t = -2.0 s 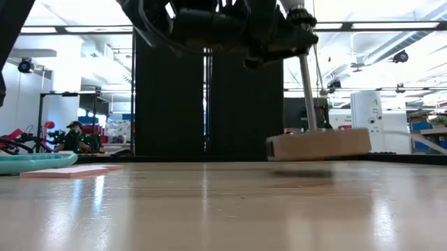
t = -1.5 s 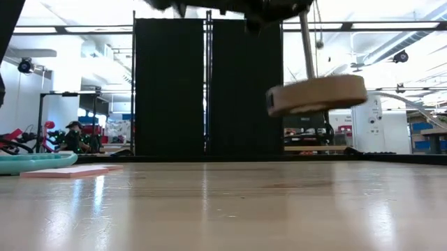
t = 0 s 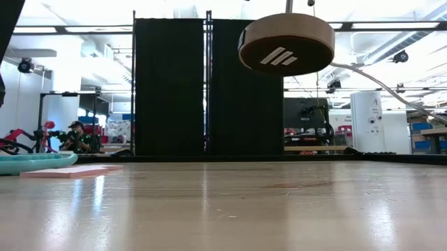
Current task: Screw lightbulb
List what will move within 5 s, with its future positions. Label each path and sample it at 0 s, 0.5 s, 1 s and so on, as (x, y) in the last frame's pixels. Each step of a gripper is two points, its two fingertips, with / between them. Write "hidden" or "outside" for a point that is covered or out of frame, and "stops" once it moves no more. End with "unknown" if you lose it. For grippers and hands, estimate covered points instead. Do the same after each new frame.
wooden-base lamp with white bulb: (288, 33) (280, 37) (272, 41) (266, 42) (259, 43) (261, 43) (270, 40) (279, 36) (285, 35) (279, 37) (274, 39)

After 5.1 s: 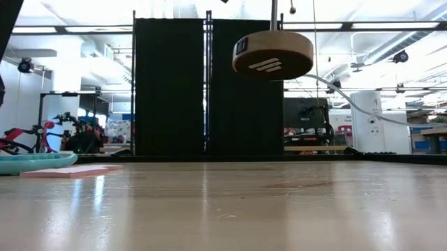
wooden-base lamp with white bulb: (273, 39) (268, 40) (280, 34) (284, 29) (290, 27) (289, 29) (287, 37) (288, 40) (292, 38) (288, 44) (273, 50)

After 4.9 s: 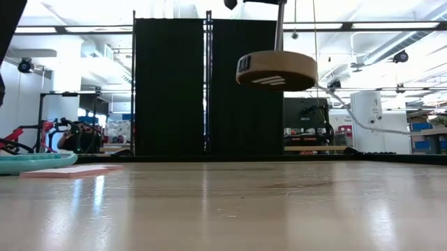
wooden-base lamp with white bulb: (278, 50) (258, 50) (255, 45) (265, 48) (283, 49) (279, 44) (275, 39) (273, 36) (274, 41) (274, 50) (272, 62)
robot's left gripper: outside outside outside outside outside outside outside outside outside (285, 4)/outside (281, 16)/(289, 12)

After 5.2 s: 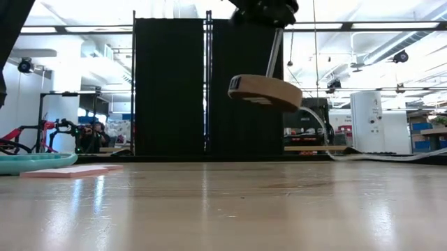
wooden-base lamp with white bulb: (271, 67) (272, 51) (274, 38) (280, 36) (286, 35) (302, 56) (296, 59) (291, 61) (317, 61) (338, 64) (328, 67)
robot's left gripper: (289, 23)/(297, 18) outside outside outside outside outside (293, 11)/(302, 2) (289, 18)/(298, 12) outside outside outside

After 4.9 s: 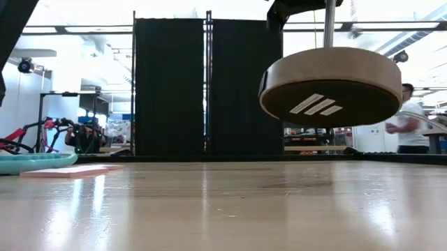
wooden-base lamp with white bulb: (330, 67) (323, 61) (306, 63) (297, 69) (298, 71) (299, 74) (295, 73) (289, 71) (284, 68) (277, 55) (266, 68)
robot's left gripper: outside outside (308, 11)/(317, 1) (283, 12)/(294, 8) (301, 27)/(307, 20) (319, 9)/outside (318, 10)/outside outside (299, 15)/(304, 7) (284, 2)/outside (290, 16)/(296, 11)

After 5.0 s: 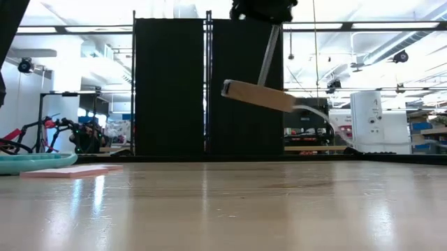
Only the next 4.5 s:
wooden-base lamp with white bulb: (266, 68) (282, 80) (283, 82) (283, 78) (284, 74) (285, 69) (282, 77) (275, 92) (268, 107) (269, 114)
robot's left gripper: (290, 16)/(296, 11) (309, 24)/(309, 16) (311, 12)/(309, 2) (311, 14)/(310, 4) (301, 18)/(304, 11) (296, 20)/(304, 16) (290, 38)/(298, 35) (263, 49)/(271, 44) (265, 66)/(273, 61) (262, 67)/(275, 61)
robot's right gripper: outside outside outside outside outside outside outside outside outside outside/(293, 16)

